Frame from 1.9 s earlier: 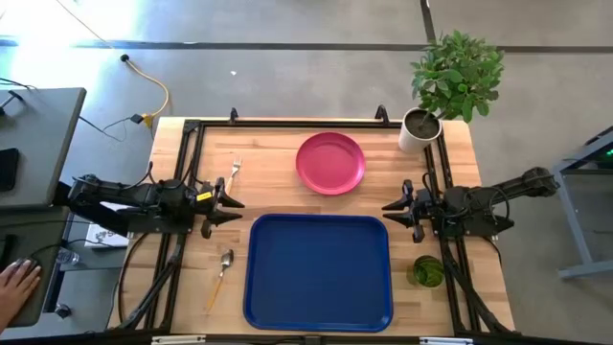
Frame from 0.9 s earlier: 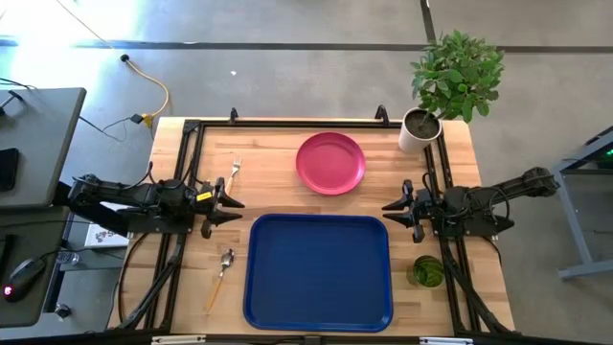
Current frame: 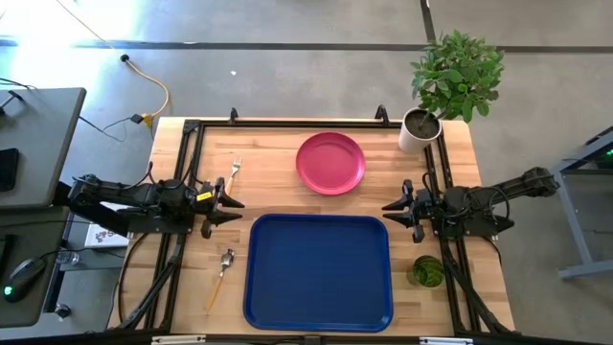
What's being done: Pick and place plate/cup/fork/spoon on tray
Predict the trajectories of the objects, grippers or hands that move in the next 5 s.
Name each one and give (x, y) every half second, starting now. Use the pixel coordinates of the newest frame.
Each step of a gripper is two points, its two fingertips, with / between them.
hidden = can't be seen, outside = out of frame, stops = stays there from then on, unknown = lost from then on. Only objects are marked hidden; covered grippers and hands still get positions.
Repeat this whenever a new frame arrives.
robot's left gripper: (245, 208)/(243, 216) (245, 206)/(243, 214) (243, 191)/(241, 196) (217, 155)/(214, 161) (242, 148)/(244, 159) (274, 142)/(276, 153) (289, 141)/(291, 152) (304, 137)/(304, 147) (307, 154)/(306, 163) (310, 174)/(308, 182) (309, 183)/(306, 191)
robot's right gripper: (383, 214)/(382, 209) (383, 214)/(382, 209) (383, 214)/(382, 209) (383, 214)/(382, 209) (384, 213)/(382, 209) (390, 198)/(388, 196) (396, 175)/(394, 175) stops

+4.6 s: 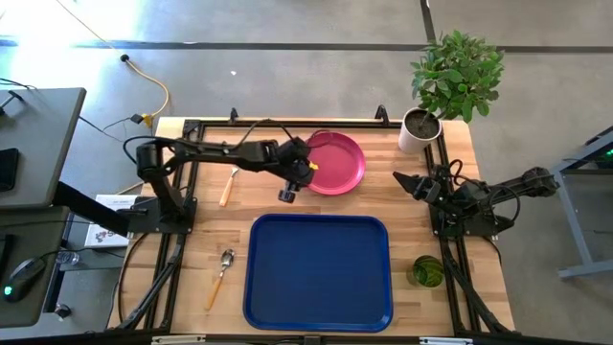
pink plate: (330, 163) (330, 163) (330, 163) (327, 162) (322, 158) (321, 160) (321, 162) (315, 196) (319, 241) (320, 257) (320, 264)
robot's left gripper: (311, 177)/(308, 185) (310, 182)/(307, 190) (309, 183)/(306, 191) (309, 181)/(306, 188) (307, 185)/(306, 185) (311, 183)/(311, 184) (311, 193)/(311, 193) (307, 226)/(307, 226) (294, 267)/(294, 267) (294, 284)/(294, 284) (292, 289)/(292, 289)

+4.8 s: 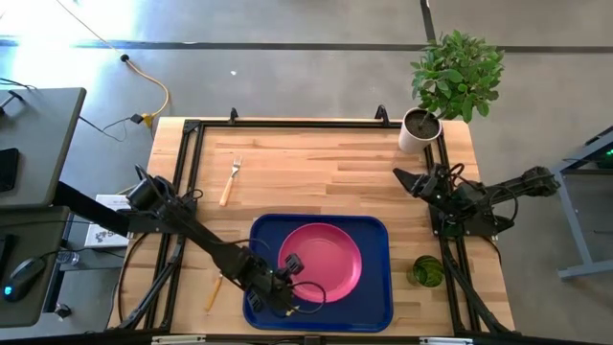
robot's left gripper: (293, 287)/(292, 287) (291, 290)/(291, 290) (288, 289)/(288, 290) (289, 288)/(286, 290) (292, 285)/(287, 290) (286, 263)/(283, 269) (277, 244)/(275, 252) (273, 234)/(271, 241) (274, 239)/(272, 245) stops
robot's right gripper: (395, 169)/(394, 170) (395, 169)/(394, 170) (396, 169)/(394, 169) (397, 168)/(395, 169) (397, 169)/(395, 170) (402, 171)/(400, 170) (398, 199)/(399, 198) (402, 224)/(404, 220) (421, 244)/(423, 240) (433, 257)/(435, 249) (426, 261)/(425, 249)

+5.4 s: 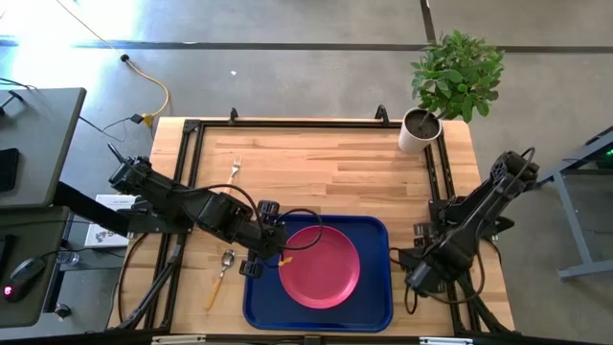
green translucent cup: hidden hidden hidden hidden (408, 259) (394, 241) (383, 236) (378, 238) (373, 240) stops
robot's left gripper: (278, 240)/(276, 247) (278, 240)/(276, 246) (278, 240)/(276, 246) (279, 240)/(277, 247) (280, 233)/(278, 240) (274, 205)/(273, 212) (261, 178)/(260, 185) (260, 171)/(259, 178) stops
robot's right gripper: (421, 264)/(419, 253) (417, 265)/(416, 253) (419, 262)/(419, 261) (424, 260)/(424, 260) (421, 244)/(421, 244) (403, 228)/(403, 228) (390, 230)/(390, 230) (383, 235)/(383, 235) stops

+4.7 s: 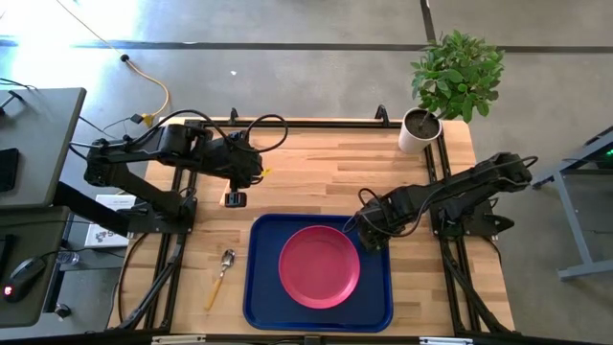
robot's left gripper: (259, 170)/(259, 177) (259, 170)/(259, 177) (259, 170)/(259, 177) (258, 163)/(259, 169) (238, 152)/(241, 157) (226, 156)/(231, 160) (221, 174)/(226, 176) (220, 179)/(229, 182) (224, 178)/(232, 181) stops
robot's right gripper: (382, 236)/(386, 234) (382, 237)/(386, 235) (383, 233)/(388, 231) (382, 220)/(386, 219) (387, 195)/(391, 194) (397, 185)/(400, 183) (399, 185)/(402, 182) (399, 185)/(402, 182) (399, 181)/(402, 178) (400, 176)/(403, 173) (399, 175)/(402, 173)

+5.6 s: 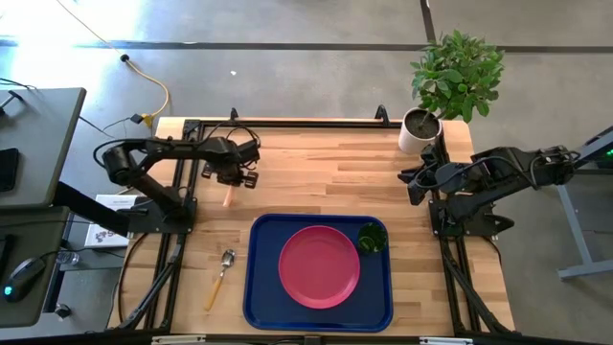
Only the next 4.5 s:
fork with orange handle: (233, 183) (246, 198) (260, 213) (264, 221) (265, 244) (265, 263) (263, 269) stops
robot's left gripper: (232, 184)/(234, 184) (242, 194)/(243, 194) (258, 212)/(259, 211) (264, 219)/(266, 219) (266, 244)/(268, 245) (264, 261)/(266, 261) (262, 267)/(264, 267) (259, 269)/(261, 269) (260, 267)/(265, 268) (253, 266)/(258, 266)

